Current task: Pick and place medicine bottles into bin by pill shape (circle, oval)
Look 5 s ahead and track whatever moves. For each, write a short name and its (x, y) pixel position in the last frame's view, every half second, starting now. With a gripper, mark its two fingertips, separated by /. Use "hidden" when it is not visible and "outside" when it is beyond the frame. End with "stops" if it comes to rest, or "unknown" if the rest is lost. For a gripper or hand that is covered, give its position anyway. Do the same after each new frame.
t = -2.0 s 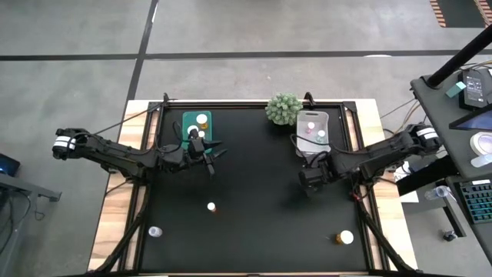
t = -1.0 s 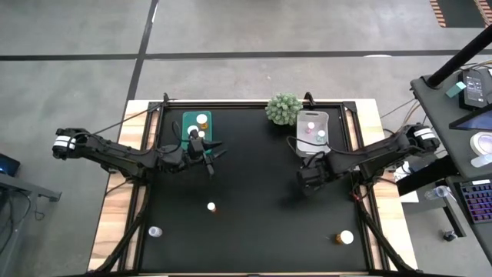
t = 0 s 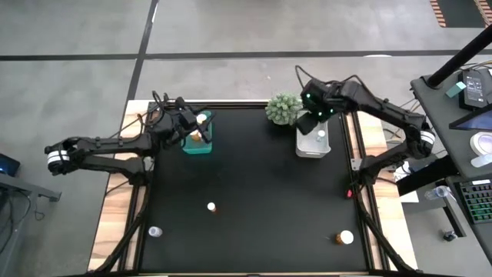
left gripper: (216, 113)/(209, 105) (206, 88)/(198, 82) (203, 83)/(195, 77) (205, 86)/(198, 80) (208, 89)/(201, 83) (224, 125)/(221, 116) (228, 153)/(227, 144) (234, 165)/(233, 156) (240, 169)/(240, 159) stops
right gripper: (306, 127)/(302, 122) (310, 135)/(306, 130) (308, 141)/(304, 135) (308, 142)/(303, 135) (304, 133)/(298, 124) (271, 95)/(268, 80) (271, 126)/(270, 111) (282, 134)/(284, 120) (288, 137)/(289, 126) (283, 154)/(280, 148) (279, 159)/(278, 155)

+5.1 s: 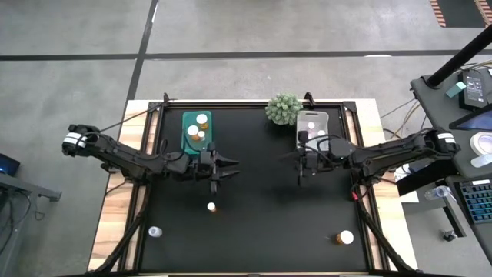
small amber bottle with white cap: (212, 208) (212, 208) (212, 208) (212, 208) (212, 208) (215, 207) (225, 202) (241, 195) (243, 195) (244, 192) (247, 187)
left gripper: (241, 172)/(240, 162) (241, 180)/(239, 172) (226, 196)/(226, 186) (211, 212)/(214, 200) (210, 213)/(213, 203) (214, 210)/(216, 203) (225, 206)/(227, 199) (241, 199)/(243, 192) (242, 198)/(244, 192) (243, 196)/(245, 189) (245, 194)/(246, 178)
right gripper: (278, 159)/(278, 155) (288, 152)/(288, 150) (287, 152)/(287, 150) (286, 151)/(286, 149) (286, 151)/(286, 149) (286, 151)/(286, 150) (281, 159)/(281, 155) (266, 177)/(268, 167) (248, 193)/(246, 182) (247, 195)/(244, 188) (248, 190)/(245, 184)

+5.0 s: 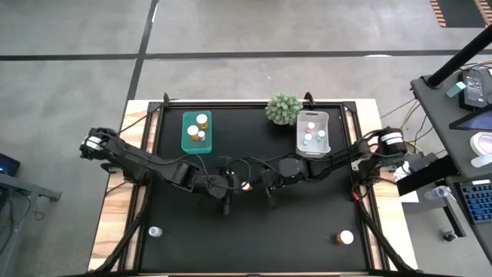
small amber bottle with white cap: (247, 187) (267, 172) (267, 170) (267, 170) (267, 170) (265, 171) (261, 174) (261, 173) (261, 173) (269, 164) (290, 143)
left gripper: (245, 194)/(246, 178) (244, 187)/(241, 168) (259, 183)/(261, 168) (268, 178)/(268, 165) (268, 175)/(267, 168) (266, 175)/(265, 169) (261, 177)/(261, 171) (261, 176)/(261, 170) (261, 176)/(261, 170) (259, 175)/(258, 168) (252, 175)/(251, 164)
right gripper: (248, 190)/(245, 184) (266, 176)/(265, 170) (265, 175)/(265, 168) (265, 175)/(265, 168) (265, 175)/(265, 168) (265, 177)/(265, 166) (266, 178)/(266, 165) (262, 178)/(262, 165) (260, 177)/(260, 167) (268, 168)/(268, 160) (289, 147)/(289, 140)

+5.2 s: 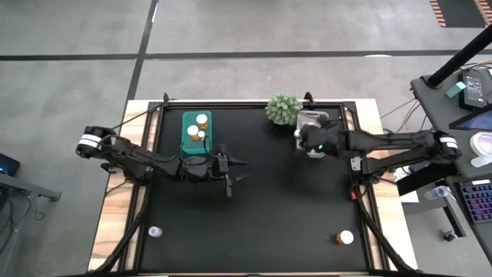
small amber bottle with white cap: (298, 135) (303, 126) (307, 118) (303, 120) stops
left gripper: (249, 175)/(248, 163) (248, 174)/(247, 162) (246, 173)/(245, 161) (246, 172)/(244, 161) (245, 172)/(244, 160) (245, 172)/(244, 160) (245, 174)/(243, 164) (206, 224)/(216, 216) (167, 233)/(179, 227) (151, 236)/(163, 231) (152, 235)/(162, 230)
right gripper: (298, 138)/(298, 132) (301, 130)/(302, 123) (305, 122)/(307, 115) (301, 124)/(303, 117) (299, 127)/(302, 119) (298, 127)/(301, 116) (291, 129)/(294, 120) (288, 134)/(291, 125) stops

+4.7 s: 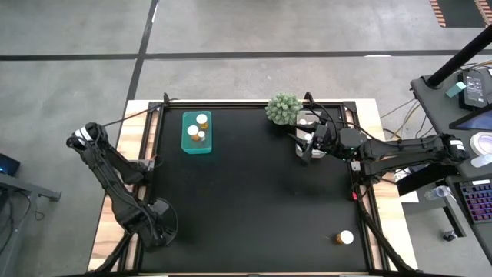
left gripper: (151, 235)/(162, 230) (152, 235)/(161, 229) (161, 234)/(170, 229) (187, 227)/(195, 221) (202, 221)/(210, 215) (212, 213)/(219, 207) (214, 190)/(221, 184) (206, 180)/(214, 174) (200, 162)/(208, 156) (196, 146)/(204, 140) (195, 145)/(203, 139)

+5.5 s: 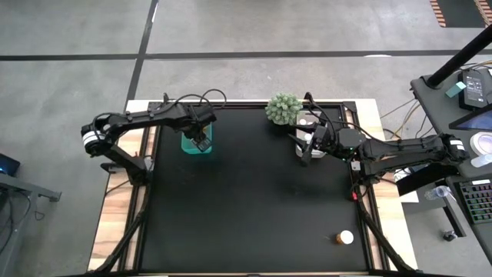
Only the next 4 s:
left gripper: (194, 144)/(202, 138) (193, 144)/(202, 138) (193, 143)/(201, 138) (193, 144)/(202, 138) (192, 145)/(203, 138) (193, 140)/(206, 133) (193, 131)/(208, 123) (197, 123)/(211, 114) (218, 110)/(221, 95)
right gripper: (288, 134)/(291, 125) (288, 134)/(291, 125) (288, 134)/(291, 125) (288, 134)/(291, 125) (288, 135)/(291, 125) (288, 133)/(292, 123) (290, 116)/(295, 106) (288, 100)/(290, 90) (296, 126)/(297, 116)

